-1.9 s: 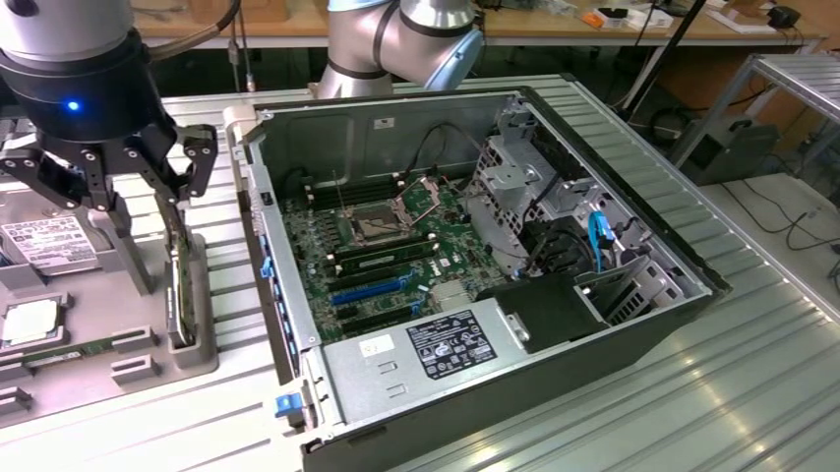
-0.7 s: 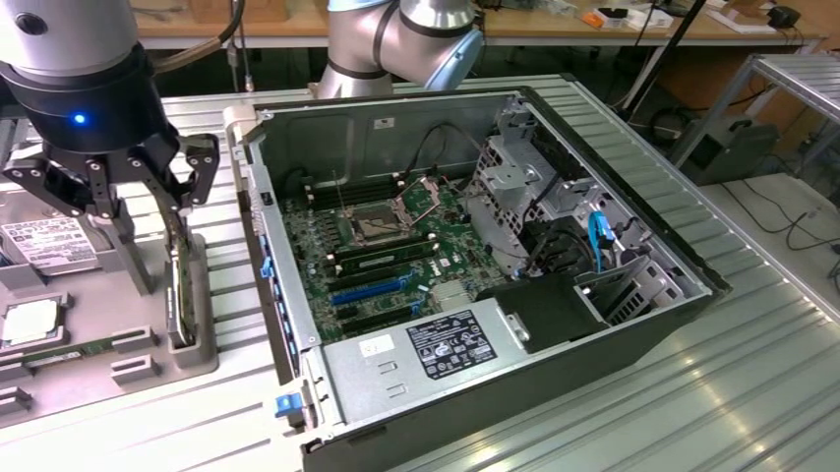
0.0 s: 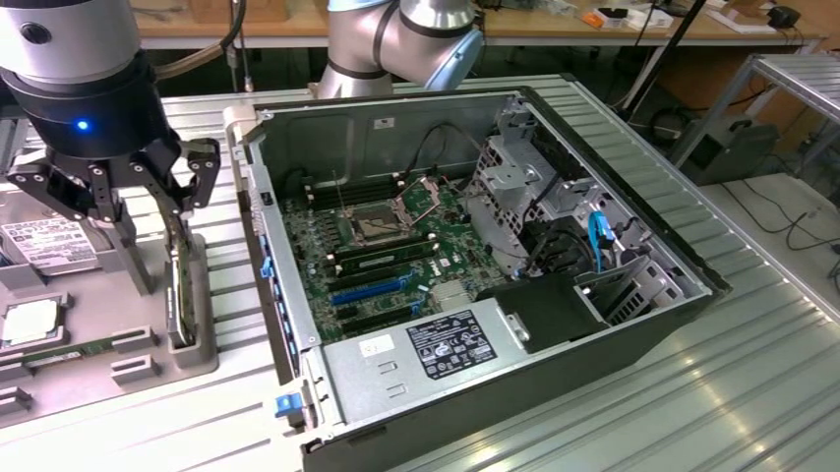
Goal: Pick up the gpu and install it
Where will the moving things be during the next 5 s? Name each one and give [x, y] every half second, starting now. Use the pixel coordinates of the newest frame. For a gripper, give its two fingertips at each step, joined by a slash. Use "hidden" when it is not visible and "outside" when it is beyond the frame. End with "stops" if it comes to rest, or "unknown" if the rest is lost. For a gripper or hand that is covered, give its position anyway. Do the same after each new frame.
gripper: [180, 232]/[133, 237] [181, 233]/[133, 239] [181, 233]/[133, 239] [181, 234]/[134, 240] [181, 234]/[134, 240] [181, 234]/[134, 240] [182, 238]/[136, 244] [183, 241]/[137, 247] [185, 246]/[139, 252] stops

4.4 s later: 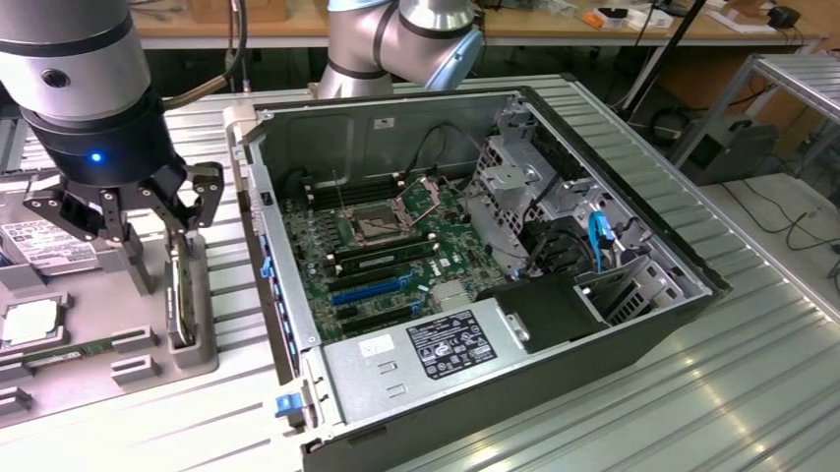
gripper: [185, 249]/[139, 255] [185, 252]/[140, 258] [187, 255]/[142, 261] [187, 258]/[143, 264] [188, 262]/[145, 268] [190, 265]/[146, 272] [191, 270]/[148, 276] [192, 273]/[150, 279] [194, 277]/[152, 283] [195, 280]/[153, 286] [196, 283]/[155, 290]

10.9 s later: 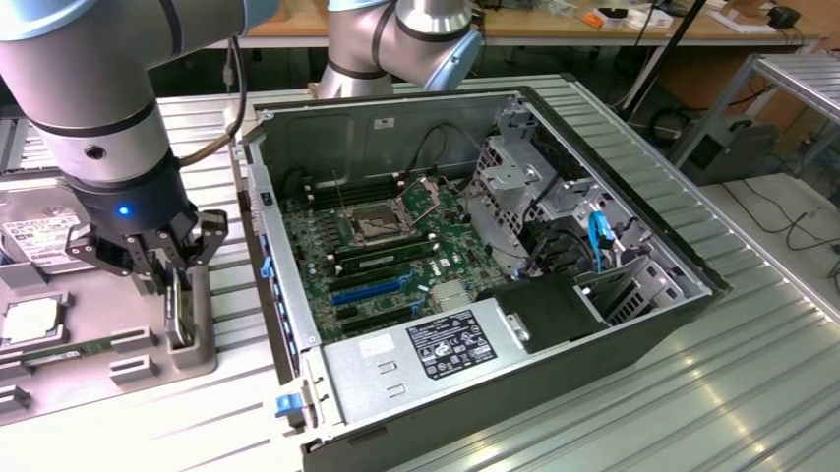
graphics card: [180, 292] [177, 289] [175, 286] [173, 283] [172, 279] [170, 276] [168, 274] stops
gripper: [184, 283]/[167, 286] [183, 281]/[165, 283] [181, 276]/[163, 278] [179, 272]/[161, 275] [177, 268]/[158, 271] [175, 265]/[156, 268] [173, 261]/[154, 264] stops

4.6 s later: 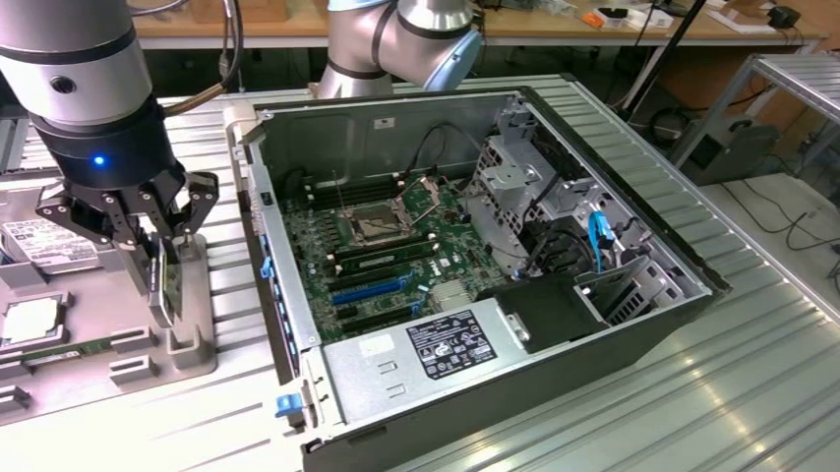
graphics card: [165, 269] [165, 269] [164, 266] [161, 262] [158, 257] [155, 252] [152, 246] [150, 242] [149, 238] [147, 235] [145, 232]
gripper: [171, 256]/[152, 258] [171, 256]/[152, 258] [170, 254]/[151, 257] [167, 248]/[147, 251] [163, 240]/[143, 243] [161, 236]/[140, 238] [158, 231]/[137, 233] [156, 226]/[135, 228] [154, 221]/[132, 223] [149, 211]/[127, 213] [149, 209]/[126, 211]

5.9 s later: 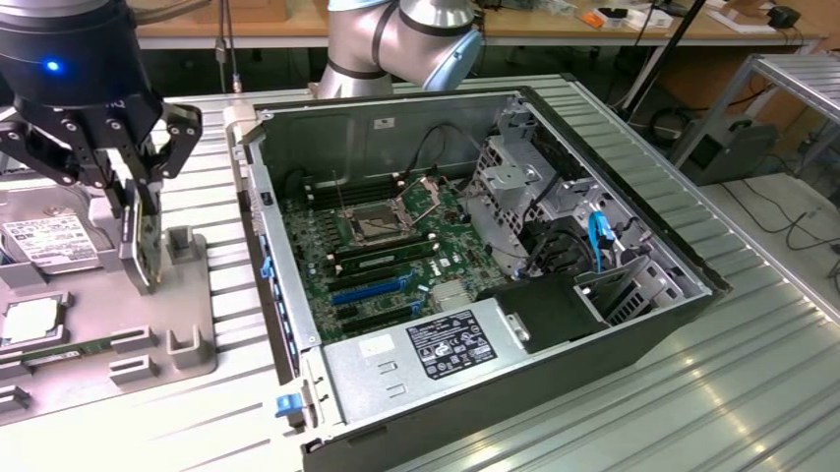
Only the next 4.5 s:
graphics card: [142, 227] [141, 226] [141, 225] [141, 223] [140, 223] [139, 222] [138, 220] [136, 214] [133, 207] [130, 199]
gripper: [148, 206]/[126, 208] [147, 204]/[125, 205] [147, 202]/[125, 203] [147, 199]/[124, 201] [146, 197]/[124, 198] [145, 195]/[123, 197] [144, 192]/[121, 194] [142, 187]/[119, 189] [140, 181]/[117, 183] [138, 175]/[114, 176]

